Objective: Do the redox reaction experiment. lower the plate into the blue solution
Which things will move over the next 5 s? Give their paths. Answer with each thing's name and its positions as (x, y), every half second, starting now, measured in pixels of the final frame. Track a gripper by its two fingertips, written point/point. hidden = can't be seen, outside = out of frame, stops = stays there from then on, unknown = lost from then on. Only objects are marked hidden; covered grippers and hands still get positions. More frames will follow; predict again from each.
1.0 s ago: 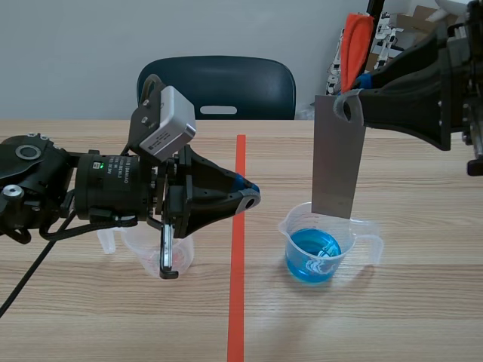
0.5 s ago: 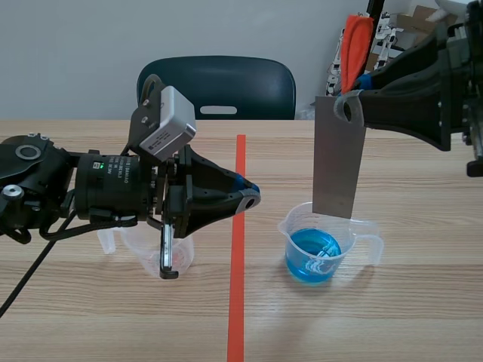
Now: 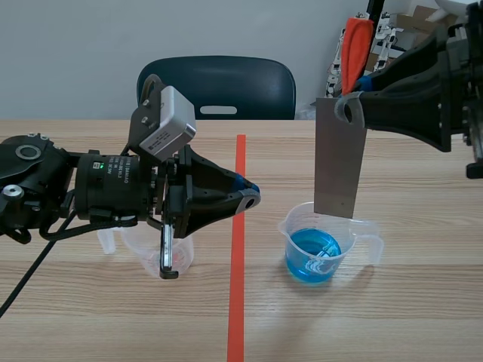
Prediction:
metal plate with red tape tab: (343, 130) (343, 130) (341, 135) (352, 134) (364, 139) (355, 153) (339, 175) (338, 189) (337, 200) (334, 203) (319, 210)
robot's left gripper: (253, 190)/(253, 190) (253, 190)/(253, 190) (186, 208)/(186, 208) (92, 262)/(92, 262) (60, 340)/(60, 340) outside (41, 360)/(41, 360) (31, 335)/outside (35, 335)/outside (33, 312)/outside (30, 294)/(61, 359)
robot's right gripper: (348, 102)/(348, 101) (348, 102)/(348, 101) (345, 106)/(346, 104) (363, 108)/(363, 106) (380, 115)/(380, 113) (369, 130)/(370, 128) (351, 152)/(351, 151) (351, 164)/(351, 163) (349, 175)/(349, 174) (342, 180)/(343, 179) (327, 189)/(327, 188)

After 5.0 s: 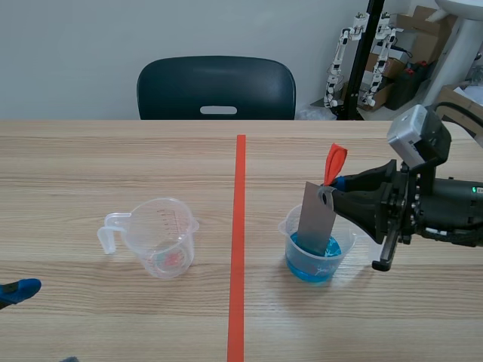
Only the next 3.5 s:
robot's right gripper: (327, 189)/(327, 188) (326, 189)/(326, 188) (325, 199)/(326, 198) stops

